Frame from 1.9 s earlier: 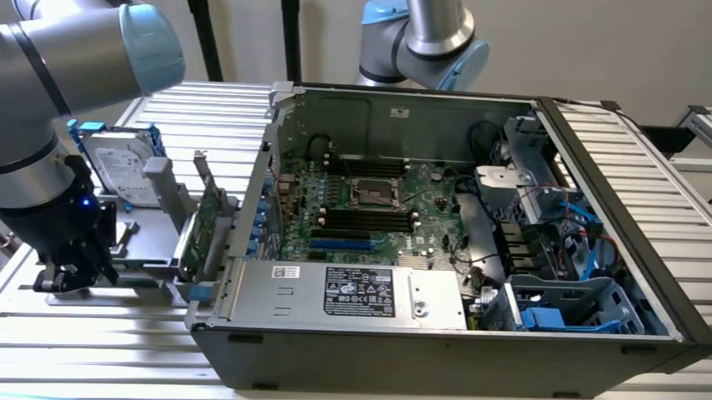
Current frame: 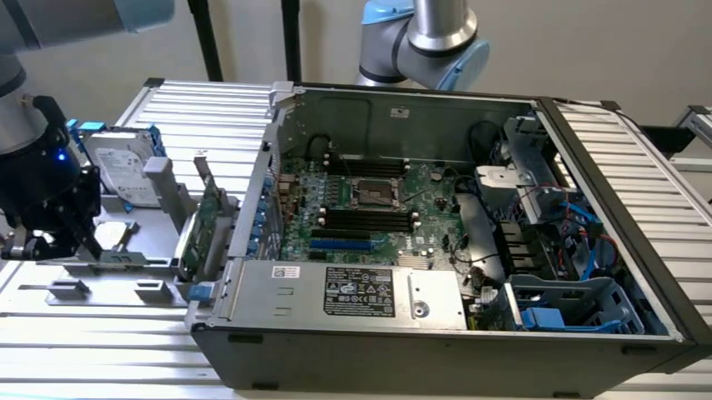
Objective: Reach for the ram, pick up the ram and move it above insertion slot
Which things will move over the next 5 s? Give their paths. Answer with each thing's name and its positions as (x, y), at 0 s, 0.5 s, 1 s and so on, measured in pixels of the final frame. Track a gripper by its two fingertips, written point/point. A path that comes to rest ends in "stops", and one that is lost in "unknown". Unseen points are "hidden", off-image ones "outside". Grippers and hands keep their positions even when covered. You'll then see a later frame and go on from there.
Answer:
green RAM stick: (85, 259) (85, 246) (92, 232) (102, 218) (115, 203) (129, 188) (146, 176) (168, 169) (192, 168) (217, 168) (242, 167)
gripper: (93, 258)/(92, 260) (92, 247)/(91, 249) (98, 234)/(97, 236) (109, 221)/(107, 223) (122, 205)/(120, 208) (137, 189)/(136, 191) (155, 173)/(154, 175) (178, 166)/(178, 168) (204, 163)/(203, 166) (228, 163)/(228, 166) (253, 164)/(252, 166)

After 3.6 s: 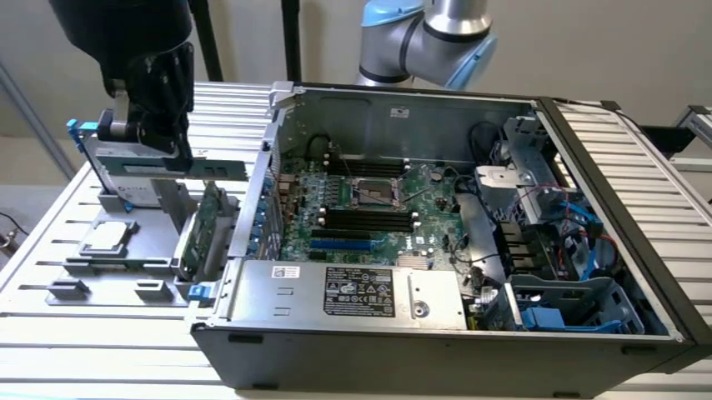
green RAM stick: (172, 168) (197, 168) (222, 168) (247, 167) (270, 165) (291, 161) (307, 155) (323, 149) (337, 143) (348, 140) (354, 139)
gripper: (183, 165)/(182, 168) (208, 163)/(208, 166) (233, 163)/(233, 166) (258, 164)/(257, 166) (282, 164)/(282, 166) (304, 161)/(304, 163) (321, 154)/(321, 156) (335, 148)/(335, 150) (348, 142)/(348, 144) (361, 137)/(361, 139) (371, 135)/(371, 137)

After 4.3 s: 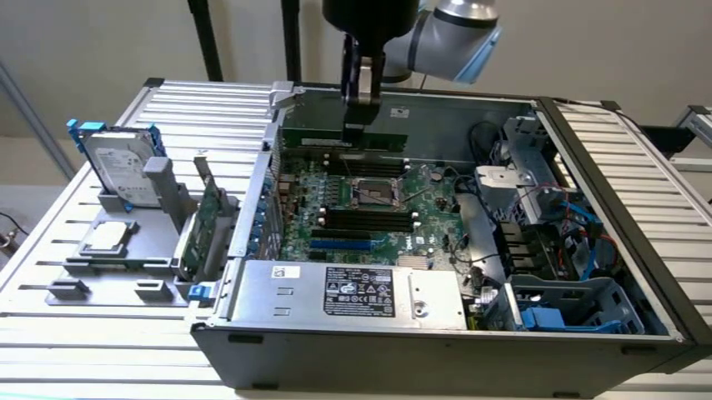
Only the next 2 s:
green RAM stick: (345, 140) (351, 139) (358, 139) (365, 138) (371, 138)
gripper: (356, 139)/(356, 141) (367, 136)/(367, 137) (376, 134)/(376, 136) (383, 134)/(384, 136) (387, 135)/(387, 137)

